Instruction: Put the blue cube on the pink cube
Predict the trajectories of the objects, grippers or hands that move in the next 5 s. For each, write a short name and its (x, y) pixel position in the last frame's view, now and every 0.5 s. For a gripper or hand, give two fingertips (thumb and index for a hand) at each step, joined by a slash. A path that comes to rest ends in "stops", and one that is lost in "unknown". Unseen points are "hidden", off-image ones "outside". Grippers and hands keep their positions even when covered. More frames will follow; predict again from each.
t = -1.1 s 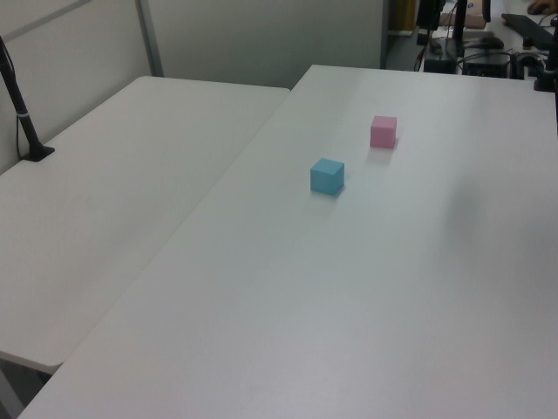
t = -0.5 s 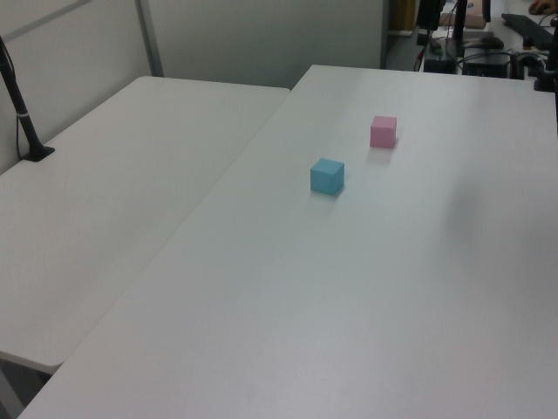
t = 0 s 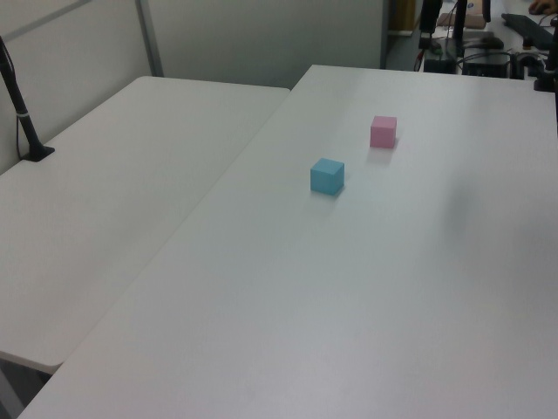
blue cube: (327, 176) (327, 176) (327, 176) (327, 176) (327, 176) (327, 172) (328, 138) (369, 104) (394, 94) (395, 101) (391, 107)
human hand: (541, 13)/(528, 12) (541, 13)/(528, 12) (541, 13)/(528, 12) outside outside outside (497, 47)/(505, 53) (497, 46)/(504, 54) outside outside outside
gripper: (429, 34)/(423, 49) (411, 58)/(409, 74) (373, 108)/(359, 124) (356, 144)/(338, 160) (345, 158)/(325, 174) (338, 172)/(326, 184) (339, 135)/(326, 146) (376, 96)/(368, 107) (405, 87)/(400, 98) (401, 95)/(396, 107) (397, 102)/(391, 114)

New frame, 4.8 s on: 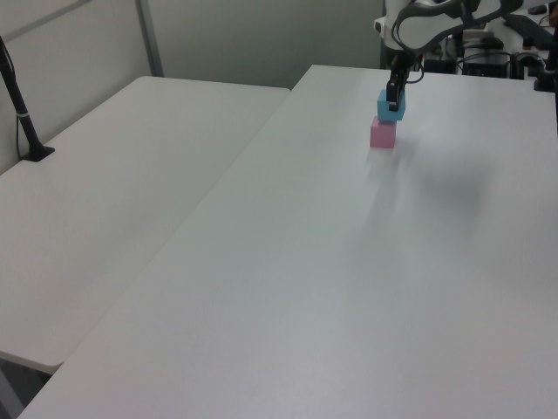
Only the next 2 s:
gripper: (400, 99)/(394, 111) (397, 99)/(387, 116) (395, 81)/(380, 95) (417, 39)/(397, 49) (427, 35)/(406, 46)

